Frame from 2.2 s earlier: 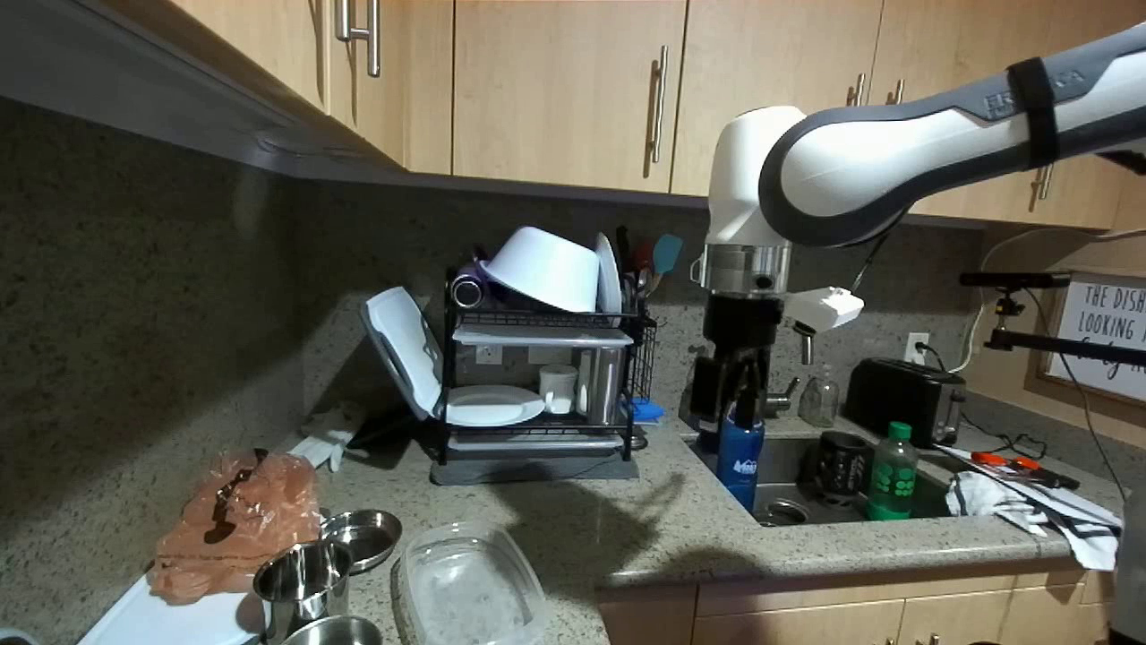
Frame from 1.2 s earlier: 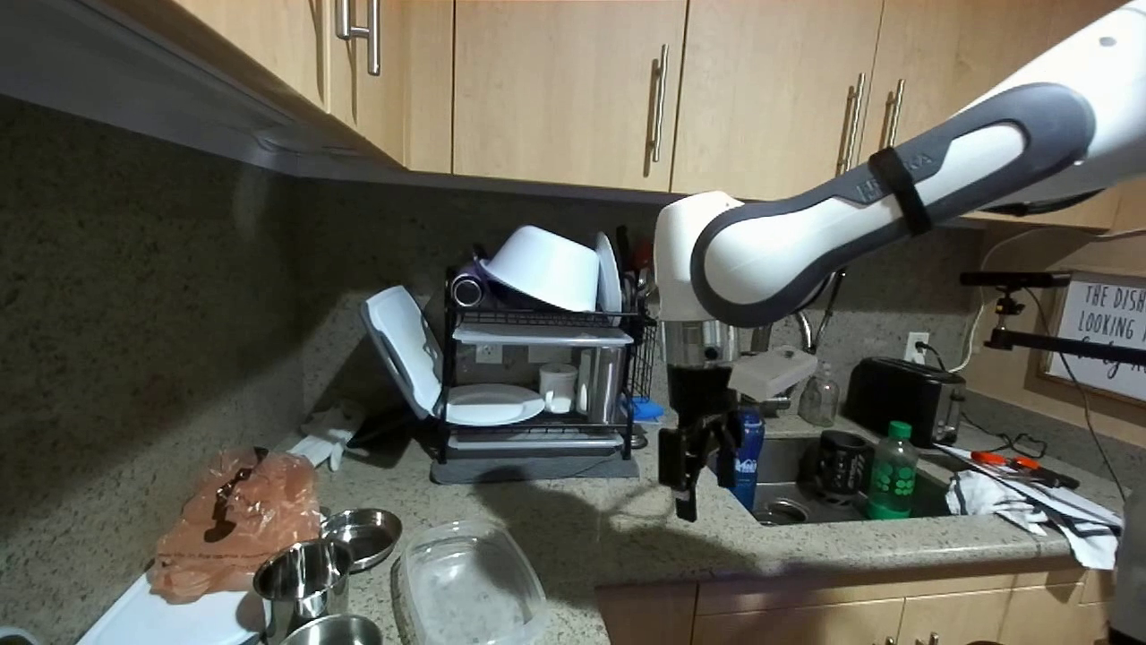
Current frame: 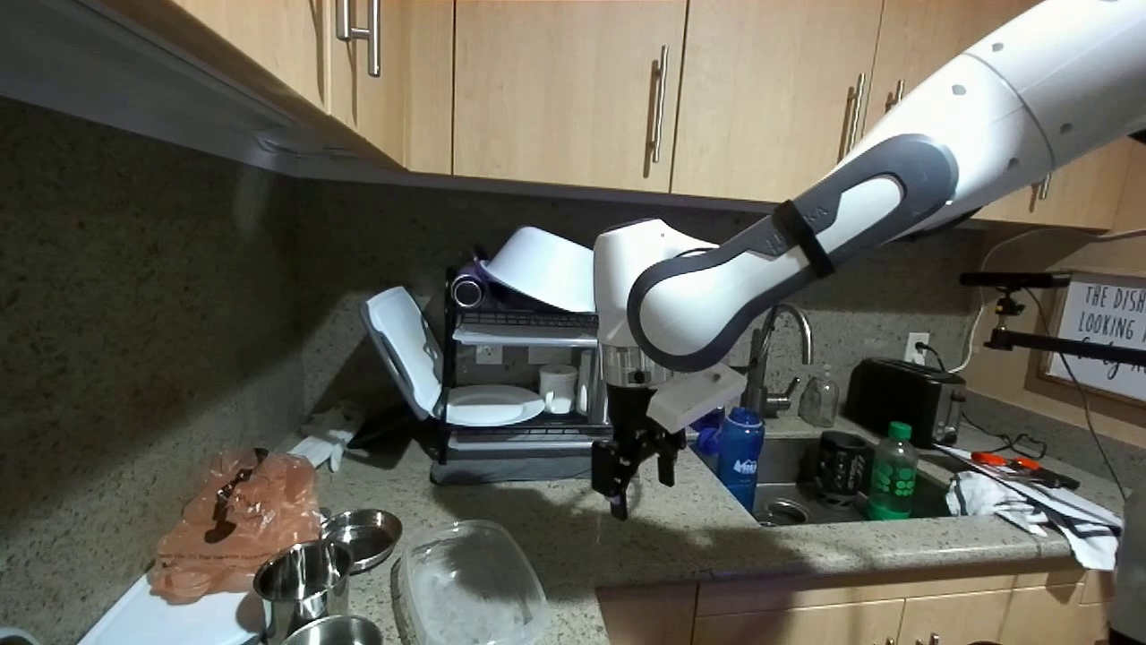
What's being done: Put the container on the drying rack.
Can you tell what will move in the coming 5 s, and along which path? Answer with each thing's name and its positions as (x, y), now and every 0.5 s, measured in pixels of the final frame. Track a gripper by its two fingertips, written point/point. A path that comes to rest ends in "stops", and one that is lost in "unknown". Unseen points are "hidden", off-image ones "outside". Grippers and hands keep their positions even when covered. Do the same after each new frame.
clear plastic container: (471, 589) (471, 589) (471, 589) (471, 589) (471, 589) (471, 589) (471, 589) (470, 586) (456, 577) (447, 554) (457, 520)
gripper: (662, 483)/(620, 514) (618, 452)/(573, 482) (585, 464)/(541, 500) (572, 485)/(534, 527) (557, 499)/(514, 539) (541, 540)/(492, 578) (541, 565)/(498, 594) (523, 569)/(509, 578) (506, 563)/(502, 564) (504, 549)/(500, 549) (512, 535)/(509, 534)

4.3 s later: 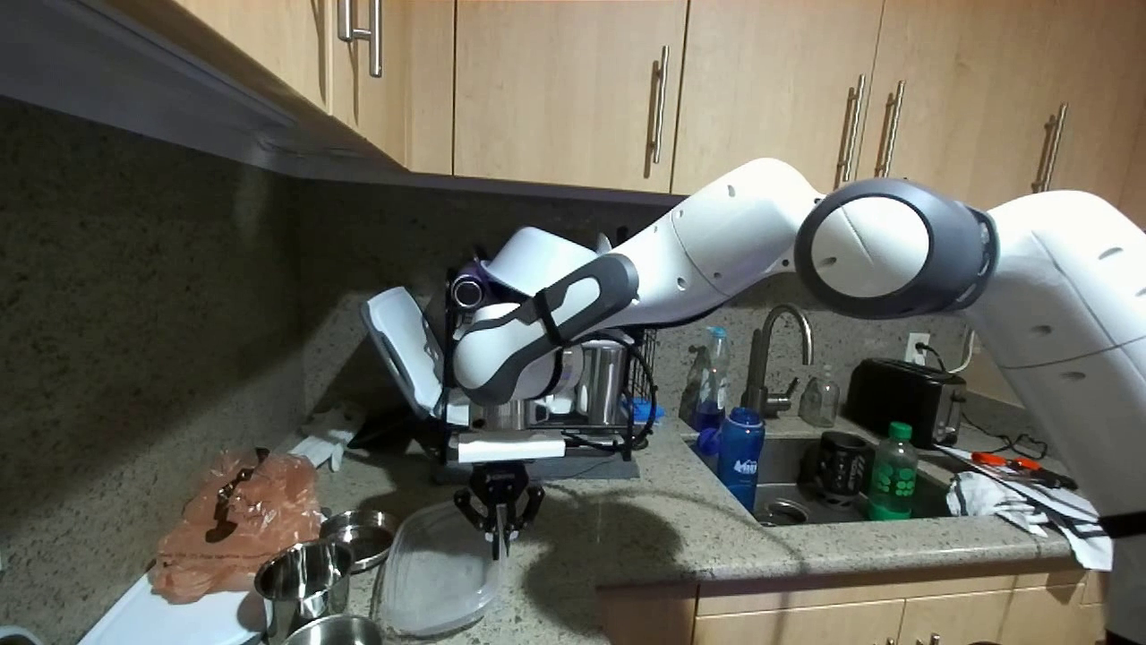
clear plastic container: (442, 570) (452, 536) (462, 502) (476, 454) (473, 446) (471, 436) (473, 427) (473, 423) (474, 417) (485, 403) (494, 391)
gripper: (501, 555)/(497, 555) (509, 546)/(506, 545) (518, 510)/(515, 509) (528, 467)/(526, 466) (527, 468)/(524, 467) (517, 452)/(515, 450) (519, 446)/(517, 444) (515, 451)/(513, 449) (511, 440)/(510, 439) (523, 421)/(522, 419) (521, 416)/(521, 415)

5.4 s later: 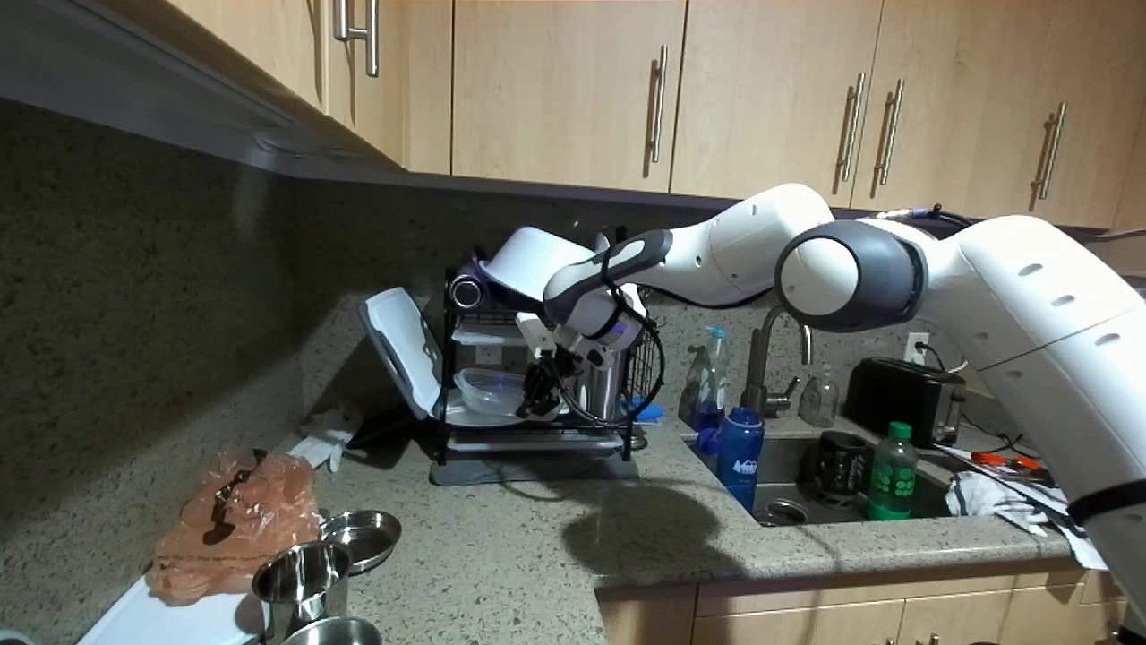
gripper: (522, 417)/(521, 416) (524, 419)/(524, 417) (522, 412)/(521, 410) (520, 414)/(520, 413) (519, 419)/(519, 418) (519, 421)/(516, 411) (521, 422)/(516, 398) (515, 413)/(509, 387) (518, 417)/(510, 389) (525, 415)/(515, 386) (538, 420)/(525, 391)

